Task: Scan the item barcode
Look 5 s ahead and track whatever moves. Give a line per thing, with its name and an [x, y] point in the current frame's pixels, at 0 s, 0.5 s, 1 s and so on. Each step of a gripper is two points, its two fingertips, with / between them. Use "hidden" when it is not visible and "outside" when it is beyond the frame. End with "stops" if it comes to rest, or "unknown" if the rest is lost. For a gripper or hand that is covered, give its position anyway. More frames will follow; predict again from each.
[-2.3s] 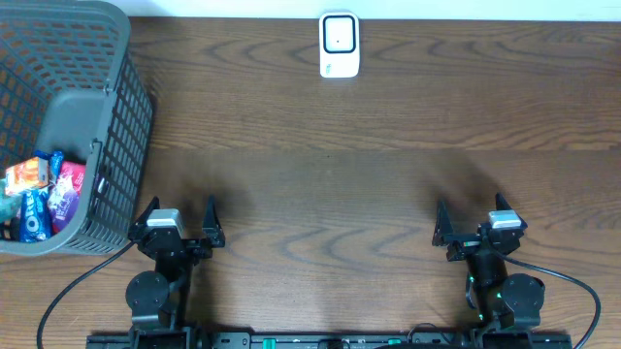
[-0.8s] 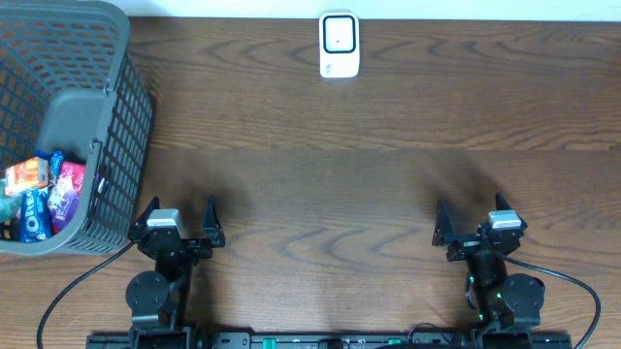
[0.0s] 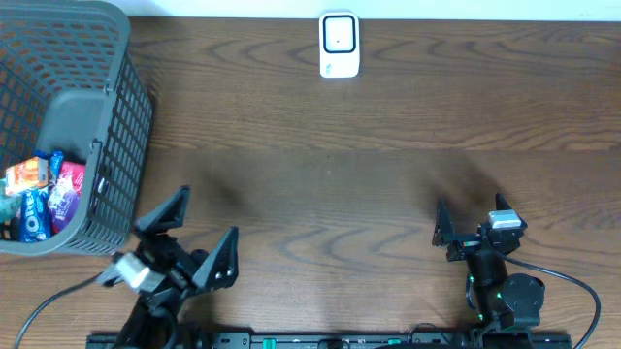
small orange packet: [27, 175] [27, 175] hidden hidden hidden [27, 175] hidden hidden [287, 84] hidden hidden
left gripper: [186, 187]/[235, 228] [164, 142]/[221, 151] [109, 41]/[142, 78] [76, 85]/[102, 112] [44, 129]/[63, 146] [25, 157]/[39, 168] [27, 163]/[41, 170] [4, 97]/[21, 107] [238, 79]/[245, 102] [328, 126]/[338, 142] [192, 101]/[206, 118]

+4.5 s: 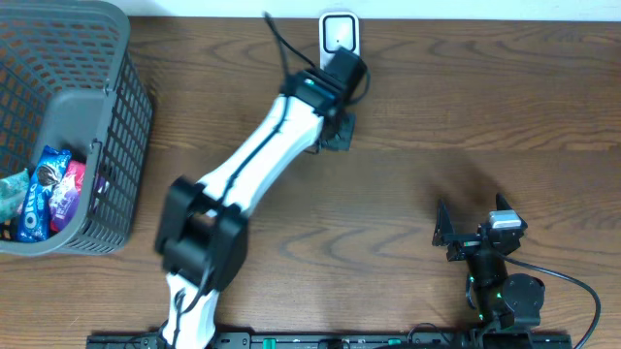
blue Oreo pack: [42, 194] [42, 194] [42, 194] [42, 194] [42, 194] [41, 181] [50, 155] [122, 94] [233, 130] [322, 158] [321, 160]
pink and purple pack: [67, 194] [67, 194] [67, 194] [67, 194] [68, 194] [59, 166] [60, 118] [162, 73] [278, 109] [372, 139] [377, 140]
left gripper: [328, 126]/[338, 142] [192, 101]/[206, 118] [56, 76]/[74, 95] [24, 117]/[50, 123] [42, 168]/[73, 165] [37, 165]/[64, 154] [39, 141]/[58, 117] [124, 105]/[146, 85] [236, 123]/[259, 112] [317, 123]/[337, 127] [241, 63]/[247, 96]

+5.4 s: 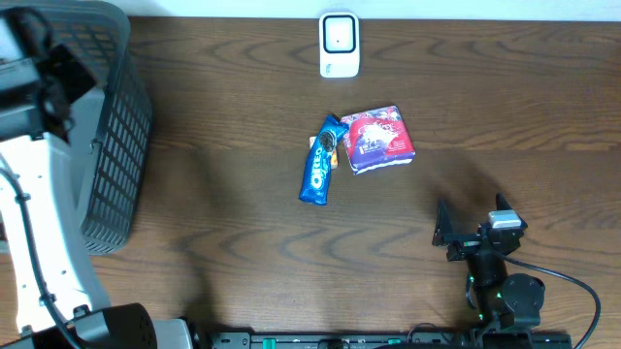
mint green packet: hidden hidden hidden hidden [29, 191] [39, 194] [44, 199] [41, 204] [39, 190] [66, 133] [192, 51]
left gripper: [70, 53]/[93, 85] [25, 129]/[52, 140] [23, 163]/[52, 165] [9, 175]/[39, 175] [9, 181]/[36, 176] [16, 185]/[40, 178] [25, 187]/[46, 180] [34, 188]/[53, 183] [38, 173]/[54, 167] [59, 120]/[71, 118] [183, 51]/[190, 68]

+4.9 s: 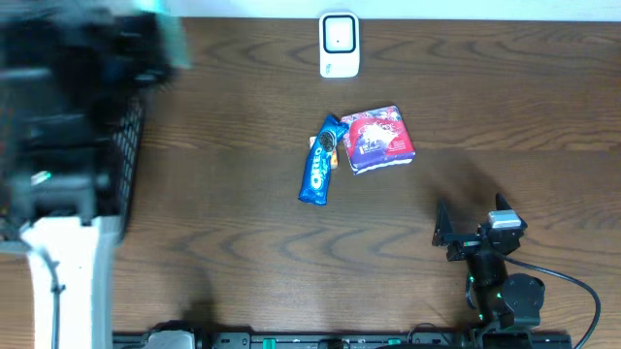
pink and purple pack: [377, 140] [377, 140] [377, 140] [377, 140] [377, 140] [377, 140] [377, 140] [377, 140] [387, 134] [421, 122] [431, 124]
mint green packet: [165, 35] [298, 116] [291, 147] stops
left gripper: [153, 39]/[161, 56] [301, 99]/[305, 116] [293, 107]/[293, 134] [278, 120]/[278, 149] [263, 133]/[264, 160] stops
right gripper: [441, 201]/[499, 194] [441, 201]/[499, 194] [441, 201]/[499, 194] [441, 201]/[499, 194] [431, 203]/[484, 194] [424, 205]/[466, 188] [418, 167]/[427, 145] [404, 143]/[395, 129] [408, 141]/[403, 134] [428, 130]/[430, 123] [418, 130]/[427, 121]

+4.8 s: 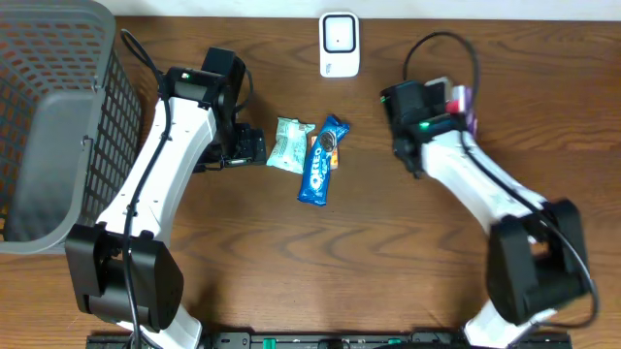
blue Oreo pack: [321, 160] [321, 160] [321, 160] [321, 160] [321, 160] [321, 160] [321, 160] [316, 158] [343, 138] [357, 138] [361, 144]
pink and purple pack: [458, 112] [390, 141] [387, 139] [386, 139] [396, 136] [407, 134] stops
right gripper: [442, 118]/[450, 111] [382, 147]/[392, 136] [455, 118]/[460, 93] [404, 136]/[393, 124] [397, 131]/[386, 118] [390, 126]/[378, 112] [323, 155]/[321, 137] [320, 149]/[319, 136] [344, 135]/[342, 120] [354, 136]/[353, 117] [401, 130]/[403, 109]

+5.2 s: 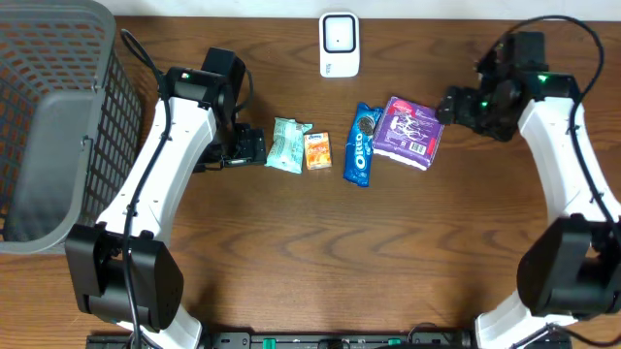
pink and purple pack: [407, 134] [407, 134] [421, 126] [433, 121] [433, 124] [424, 138] [424, 138] [420, 129] [372, 59] [375, 19] [430, 10]
right gripper: [440, 120]/[444, 99] [433, 135]/[426, 122] [435, 127]/[431, 112] [433, 124]/[435, 106] [417, 138]/[425, 124] [383, 131]/[395, 116] [439, 109]/[441, 87] [431, 123]/[423, 116] [390, 60]/[383, 52] [395, 26]/[389, 17] [451, 21]/[447, 11]

